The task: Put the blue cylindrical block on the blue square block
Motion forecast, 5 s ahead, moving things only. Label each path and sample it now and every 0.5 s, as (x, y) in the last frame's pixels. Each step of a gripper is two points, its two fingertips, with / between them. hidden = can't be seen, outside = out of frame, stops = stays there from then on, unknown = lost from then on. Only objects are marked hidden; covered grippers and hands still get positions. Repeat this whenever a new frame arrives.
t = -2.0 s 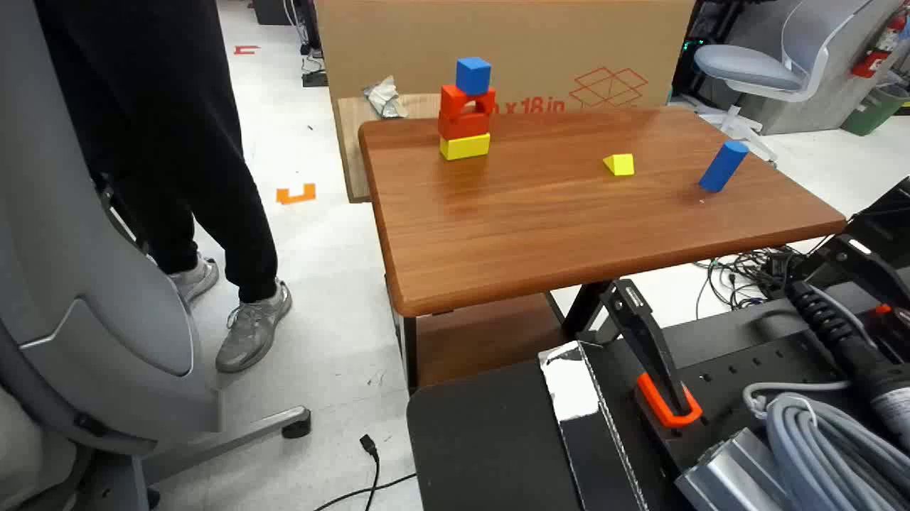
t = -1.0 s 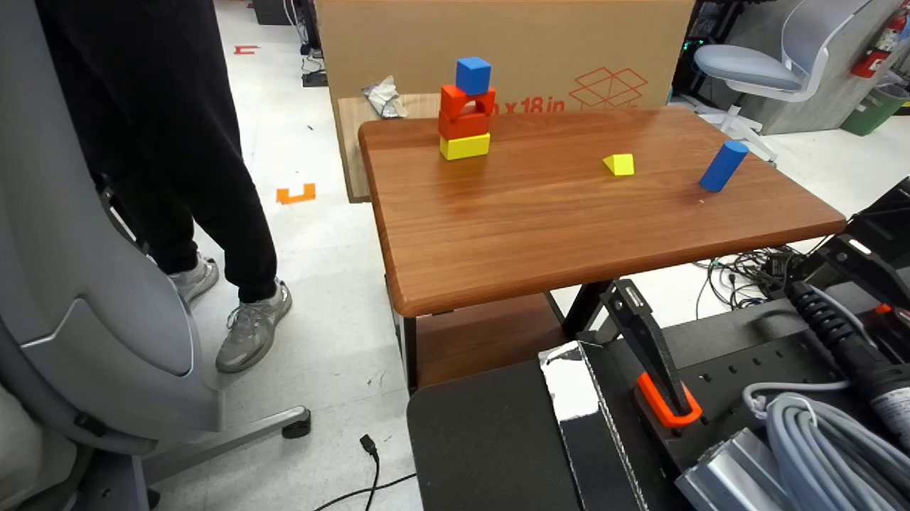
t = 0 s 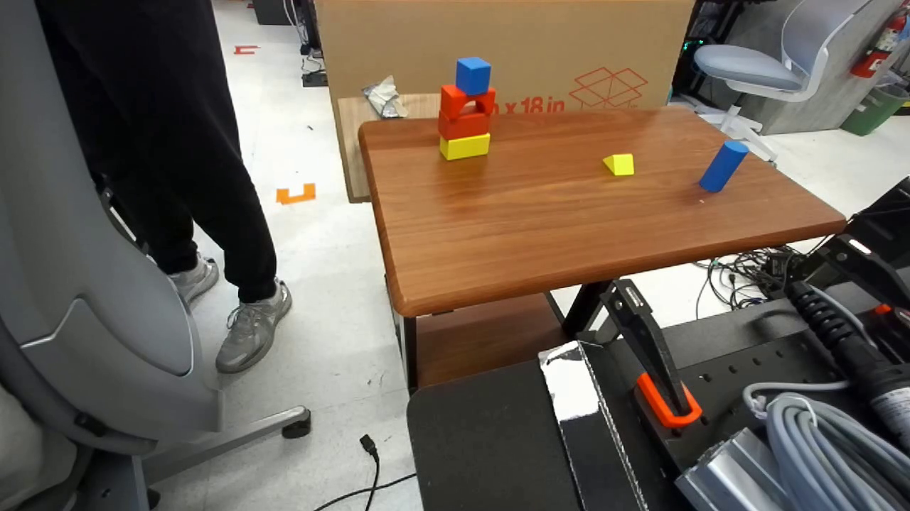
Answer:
robot gripper: outside outside outside outside outside outside outside (715, 99)/(761, 95) (704, 125)/(752, 121) (696, 150)/(748, 146) (703, 163)/(745, 160)

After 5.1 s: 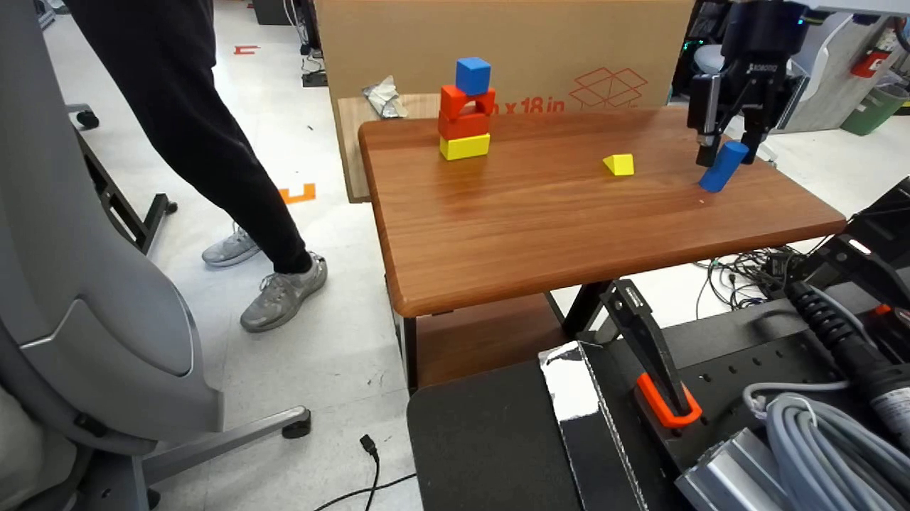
blue cylindrical block: (724, 166) (718, 165) (698, 89) (677, 8) hidden hidden hidden hidden (489, 4) (489, 10) (488, 16)
robot gripper: (704, 165)/(745, 162) (712, 163)/(737, 160) outside outside outside outside outside outside outside outside (486, 10)/(500, 1)

